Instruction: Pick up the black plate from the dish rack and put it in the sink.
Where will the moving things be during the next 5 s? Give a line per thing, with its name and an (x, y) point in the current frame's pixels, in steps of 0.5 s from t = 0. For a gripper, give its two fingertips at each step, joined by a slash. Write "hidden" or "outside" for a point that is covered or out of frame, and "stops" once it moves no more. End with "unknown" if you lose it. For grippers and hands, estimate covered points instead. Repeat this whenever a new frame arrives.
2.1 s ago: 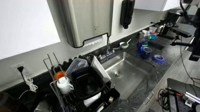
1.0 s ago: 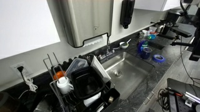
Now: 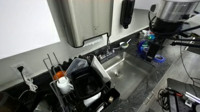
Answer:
black rectangular plate: (87, 82) (87, 82) (87, 82) (87, 82) (87, 82) (87, 82) (87, 82) (88, 82) (88, 82) (88, 81) (91, 77)
gripper: (154, 52)/(148, 61) (133, 56)/(124, 64) (121, 63)/(107, 69) (118, 66)/(103, 71) (118, 67)/(103, 72) (114, 76)/(100, 81) (110, 80)/(96, 84) (107, 80)/(94, 83) (103, 82)/(98, 83) (99, 81)/(98, 81) (103, 75)/(102, 76)

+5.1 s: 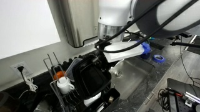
black rectangular plate: (92, 76) (107, 70) (118, 62) (124, 61) (124, 64) (123, 66) (123, 68) (123, 69) (123, 66) (124, 66) (124, 68)
gripper: (105, 74)/(104, 75) (121, 66)/(120, 67) (132, 59)/(131, 59) (136, 59)/(135, 59) (135, 61)/(134, 61) (133, 64)/(132, 64) (132, 64)/(132, 65) (132, 65)/(132, 65) (131, 62)/(131, 63) (132, 63)/(131, 63) (132, 65)/(131, 65)

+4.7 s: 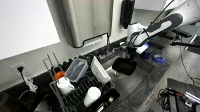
black rectangular plate: (124, 66) (124, 69) (124, 72) (124, 73) (123, 73) (121, 73) (120, 73) (119, 74) (120, 76) stops
gripper: (132, 63)/(131, 63) (132, 65)/(131, 66) (130, 67)/(130, 68) (129, 68)/(129, 69) (129, 68)/(129, 69) (125, 69)/(125, 69) (123, 69)/(123, 69) (122, 70)/(122, 71) (123, 72)/(123, 72) (123, 70)/(124, 72) (123, 68)/(124, 71)

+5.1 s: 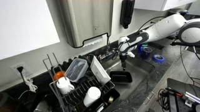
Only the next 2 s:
gripper: (123, 67)/(124, 71) (125, 62)/(125, 66) (130, 59)/(130, 64) (135, 57)/(132, 61) (136, 54)/(131, 58)

